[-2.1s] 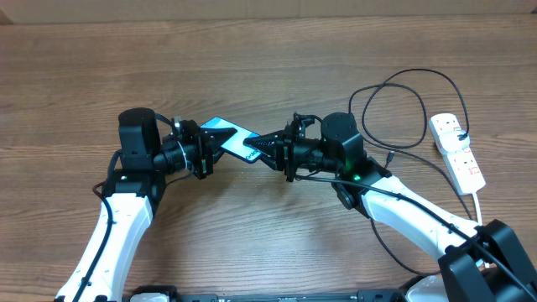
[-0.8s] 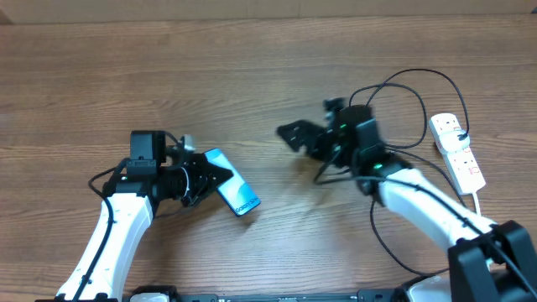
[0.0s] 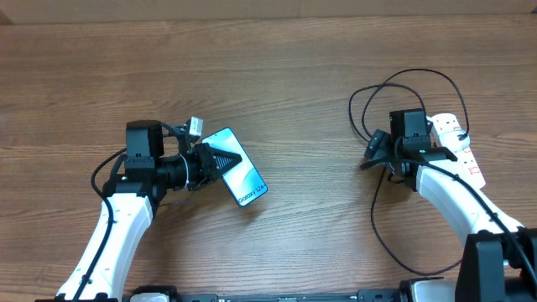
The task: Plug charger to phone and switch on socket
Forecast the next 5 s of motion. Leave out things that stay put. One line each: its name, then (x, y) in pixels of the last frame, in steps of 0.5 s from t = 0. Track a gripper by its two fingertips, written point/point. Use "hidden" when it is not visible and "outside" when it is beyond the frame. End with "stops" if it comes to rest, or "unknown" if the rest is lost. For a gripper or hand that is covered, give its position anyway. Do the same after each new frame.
blue-screen smartphone: (235, 167) (235, 167) (234, 166) (233, 165) (232, 150) (231, 136) (233, 124) (239, 121) stops
black charger cable plug: hidden hidden hidden (340, 168) (323, 172) (306, 176) (288, 181) (271, 181) (262, 174) (256, 171) (257, 169)
robot's left gripper: (238, 160)/(238, 160) (238, 160)/(238, 160) (238, 160)/(238, 160) (237, 159)/(237, 159) (227, 120)/(227, 120) (233, 129)/(233, 129) (238, 115)/(238, 115) (246, 119)/(246, 119) stops
robot's right gripper: (377, 145)/(409, 159) (375, 161)/(399, 171) (372, 163)/(373, 163) (338, 175)/(338, 175) (304, 175)/(304, 175) (276, 187)/(276, 187) (297, 193)/(297, 193) (269, 184)/(269, 184) (264, 181)/(264, 181) (259, 179)/(259, 179) (262, 176)/(262, 176)

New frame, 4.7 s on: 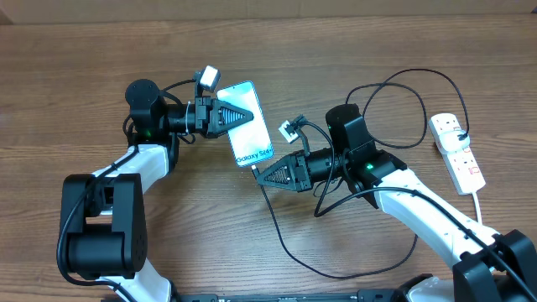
robot's right gripper: (259, 179)/(259, 179) (262, 175)/(262, 175) (262, 175)/(262, 175) (262, 175)/(262, 175) (259, 169)/(261, 168) (259, 172)/(265, 166) (298, 129)/(319, 123) (288, 180)/(323, 169) (251, 175)/(284, 160) (256, 179)/(271, 172) (258, 174)/(258, 174)

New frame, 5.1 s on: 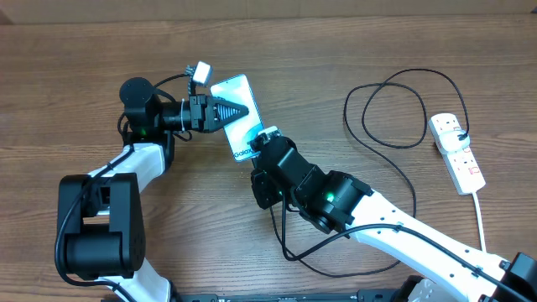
blue-screen smartphone: (240, 117) (237, 114) (236, 110) (242, 117) (268, 122) (295, 127) (280, 138) (254, 150) (244, 163) (244, 172) (241, 169)
black charger cable plug: (254, 163) (253, 159) (250, 155) (253, 164) (285, 163) (316, 162) (293, 174) (256, 189) (241, 202) stops
robot's left gripper: (248, 114)/(248, 114) (246, 111)/(246, 111) (246, 107)/(246, 107) (251, 113)/(251, 113) (296, 102)/(296, 102) (302, 125)/(302, 125) (266, 129)/(267, 129) (251, 140)/(251, 140) (249, 160)/(250, 160) (250, 167)/(253, 167) (248, 164)/(259, 160)
robot's right gripper: (256, 173)/(256, 173) (254, 168)/(254, 168) (252, 164)/(252, 164) (244, 178)/(266, 163) (332, 156)/(382, 143) (342, 162)/(394, 151) (329, 155)/(379, 146) (315, 156)/(362, 149) (312, 160)/(358, 153) stops

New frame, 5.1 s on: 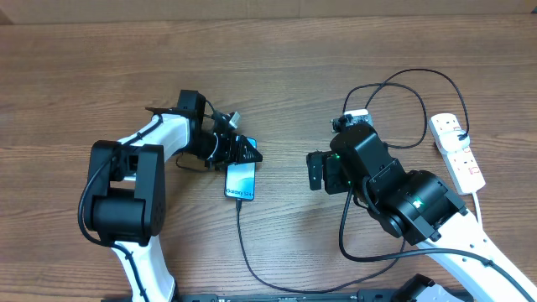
robot's left gripper: (245, 163)/(258, 158) (239, 160)/(257, 155) (236, 160)/(257, 154) (232, 160)/(256, 148) (228, 158)/(254, 150) (224, 152)/(251, 145) (220, 140)/(250, 133) (222, 137)/(251, 130) (232, 136)/(259, 129) (205, 146)/(236, 136) (141, 122)/(190, 116)
robot's right gripper: (312, 159)/(358, 152) (311, 158)/(357, 151) (311, 158)/(357, 151) (310, 158)/(356, 151) (311, 158)/(356, 151) (309, 158)/(355, 151) (297, 165)/(340, 156) stops

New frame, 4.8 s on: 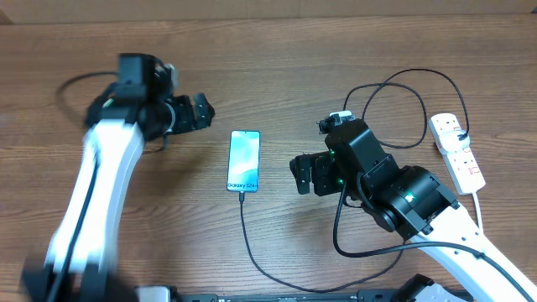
robot's left gripper: (171, 121)/(209, 111) (110, 170)/(166, 162) (102, 225)/(159, 215) (97, 230)/(156, 220) (79, 265)/(141, 253) stops
robot's right gripper: (295, 165)/(338, 156) (287, 151)/(330, 143) (310, 158)/(310, 158) (420, 167)/(420, 167) (475, 163)/(475, 163) (479, 152)/(479, 152) (476, 155)/(476, 155) (476, 150)/(476, 151) (474, 147)/(474, 147) (473, 149)/(473, 149) (467, 152)/(467, 152)

